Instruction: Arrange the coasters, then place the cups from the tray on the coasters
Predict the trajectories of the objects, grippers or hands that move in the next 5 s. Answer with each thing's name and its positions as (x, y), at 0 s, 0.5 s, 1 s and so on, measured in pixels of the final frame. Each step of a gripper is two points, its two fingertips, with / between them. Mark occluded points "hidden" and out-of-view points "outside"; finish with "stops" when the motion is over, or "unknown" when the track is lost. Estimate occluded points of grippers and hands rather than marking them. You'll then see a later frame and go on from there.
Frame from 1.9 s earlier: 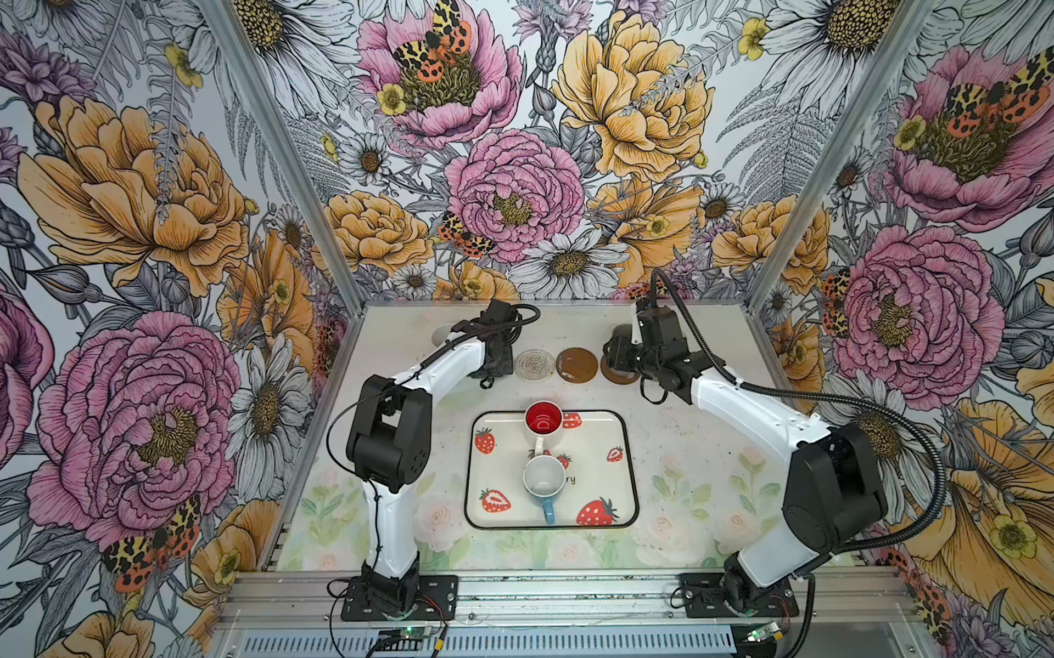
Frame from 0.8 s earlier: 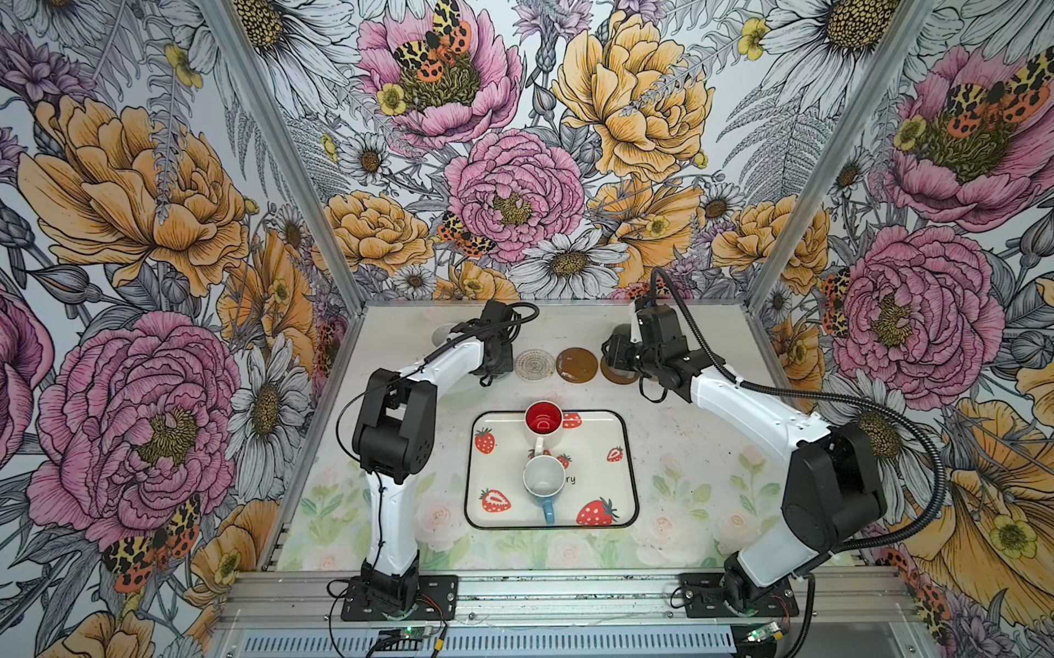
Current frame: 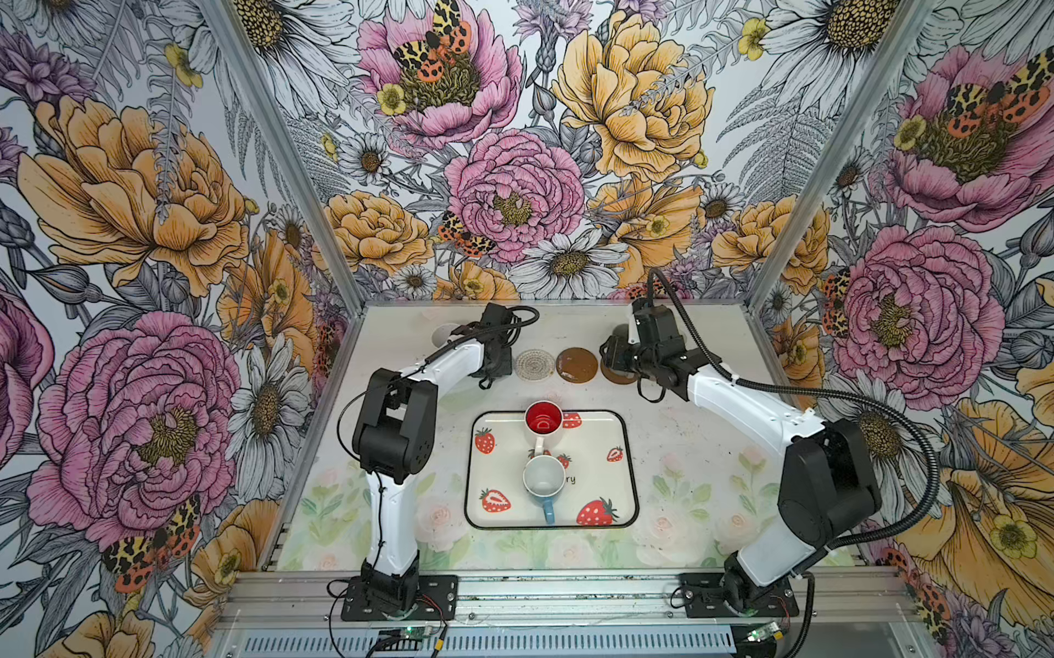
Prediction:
left gripper: (487, 362)/(497, 362) (485, 364)/(500, 364) (482, 363)/(504, 363) (480, 359)/(503, 360) (478, 355)/(503, 357) (472, 354)/(498, 357) (453, 364)/(482, 369) stops
right gripper: (603, 355)/(616, 336) (603, 355)/(616, 336) (602, 356)/(615, 337) (599, 361)/(611, 342) (596, 366)/(608, 347) (583, 385)/(594, 365) (569, 440)/(579, 418) (570, 489)/(577, 463) (560, 510)/(565, 484) (550, 521)/(556, 494) (542, 517)/(552, 492)

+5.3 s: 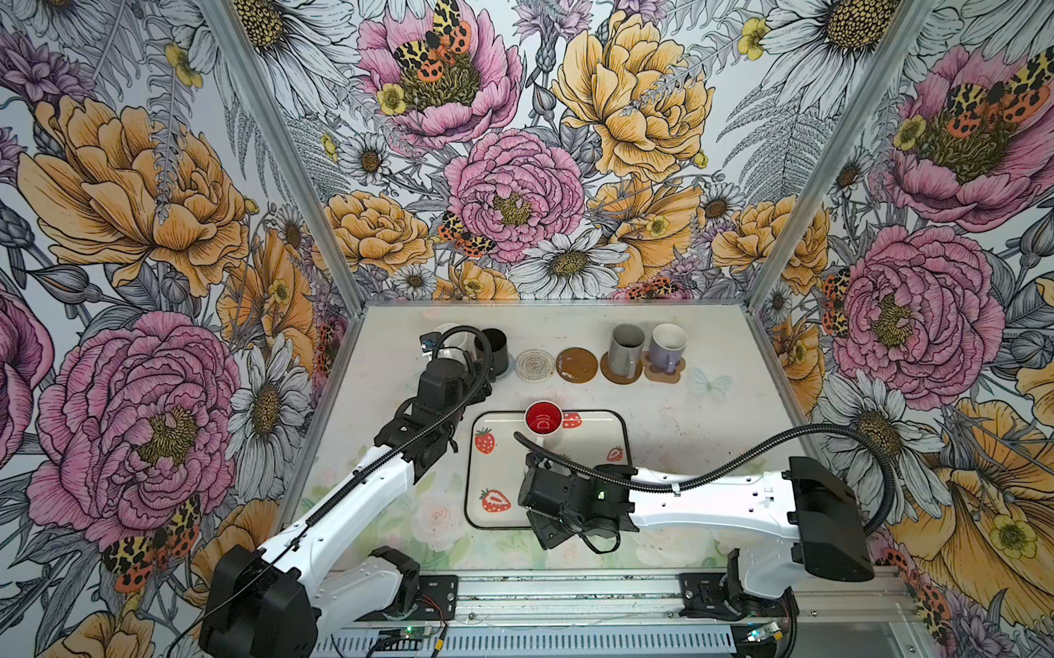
light blue mug: hidden hidden hidden (540, 475) (543, 474) (557, 479) (577, 467) (595, 445) (600, 405) (590, 368) (580, 345)
right gripper: (537, 512)/(552, 490) (536, 507)/(553, 489) (538, 502)/(553, 490) (542, 498)/(552, 492) (546, 497)/(554, 492) (560, 502)/(568, 497) (580, 489)/(589, 484) (597, 467)/(606, 462) (601, 425)/(609, 421) (589, 385)/(597, 382) (578, 361)/(586, 358)

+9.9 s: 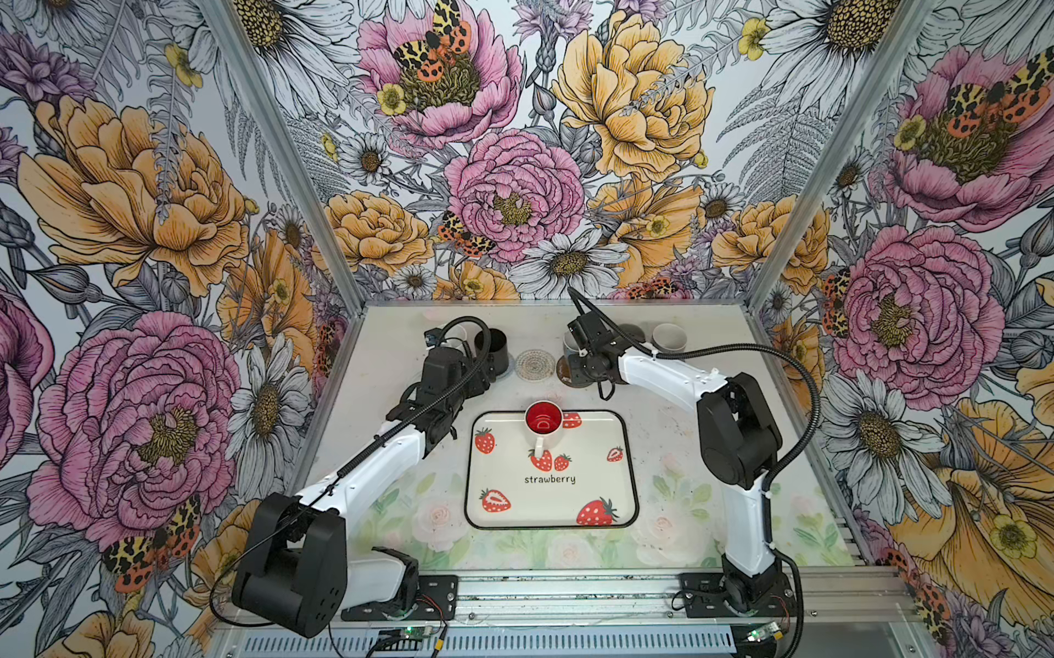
left gripper: (453, 364)/(483, 368) (454, 364)/(483, 368) (457, 364)/(487, 368) (482, 369)/(509, 377) (503, 404)/(528, 416) (520, 425)/(543, 437) (534, 436)/(557, 447) (531, 439)/(554, 447) (532, 440)/(551, 446) stops
right gripper: (570, 368)/(588, 360) (574, 366)/(591, 356) (591, 357)/(604, 339) (610, 349)/(618, 327) (619, 360)/(627, 339) (621, 366)/(629, 344) (619, 367)/(627, 345) (614, 365)/(623, 344) stops

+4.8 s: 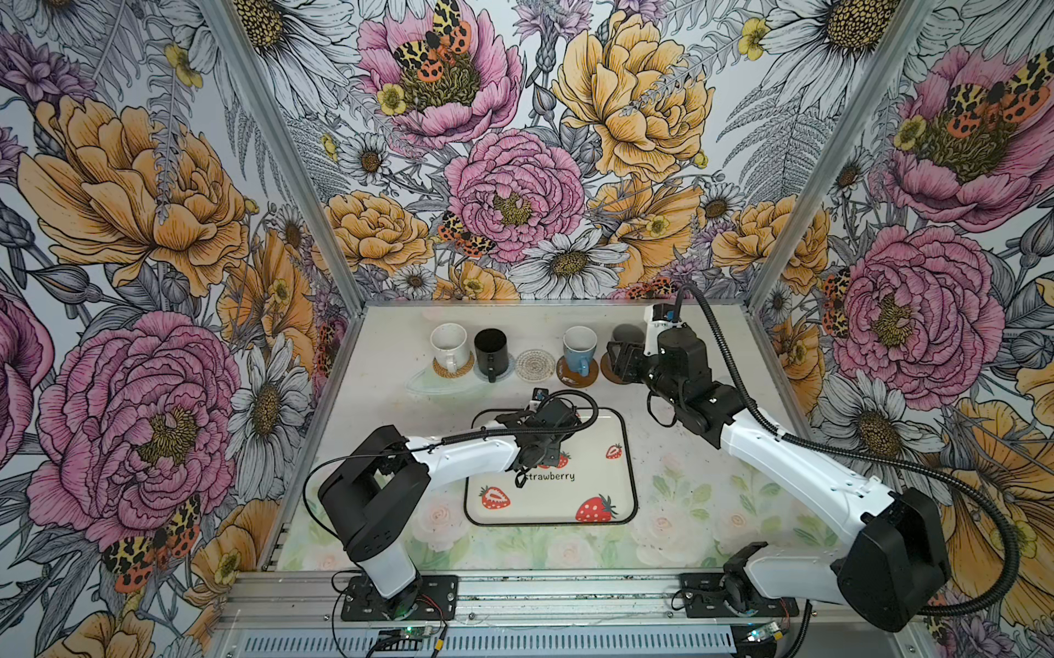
left gripper: (537, 441)/(545, 444) (534, 439)/(542, 443) (531, 438)/(539, 441) (530, 428)/(538, 431) (529, 415)/(537, 419) (530, 392)/(540, 393) (532, 374)/(542, 376) stops

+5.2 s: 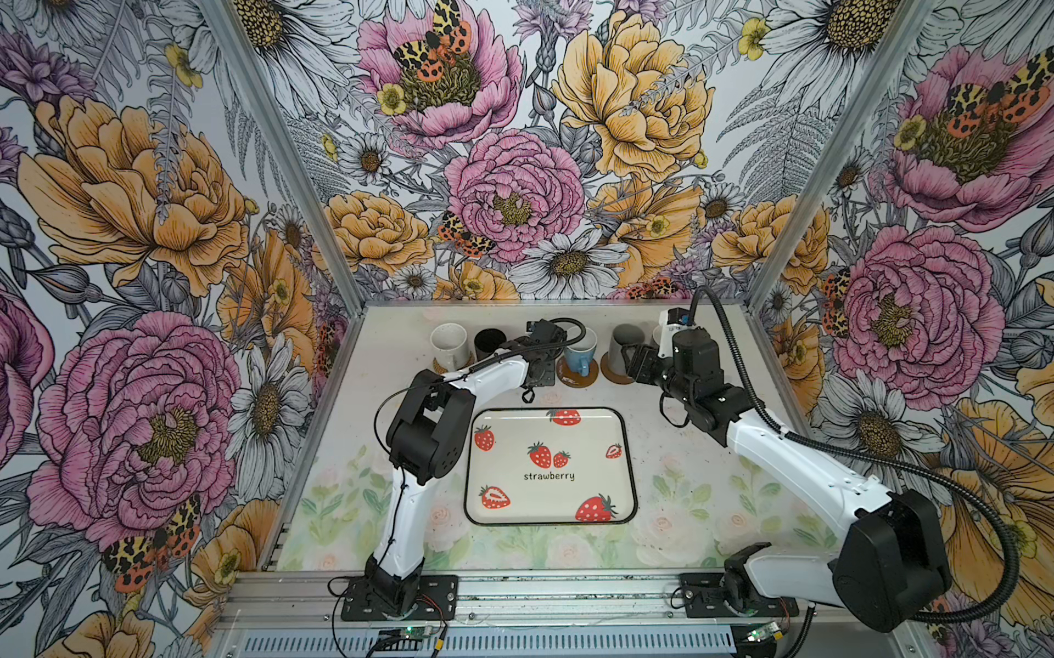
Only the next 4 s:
left gripper: (530, 368)/(540, 370) (528, 368)/(543, 369) (524, 367)/(547, 368) (524, 360)/(548, 362) (499, 347)/(527, 352) (400, 370)/(438, 370) (384, 392)/(427, 390) stops
right gripper: (626, 367)/(636, 345) (626, 367)/(636, 345) (626, 367)/(636, 345) (624, 367)/(634, 345) (631, 364)/(646, 344) (690, 372)/(716, 357) (687, 393)/(721, 388) stops

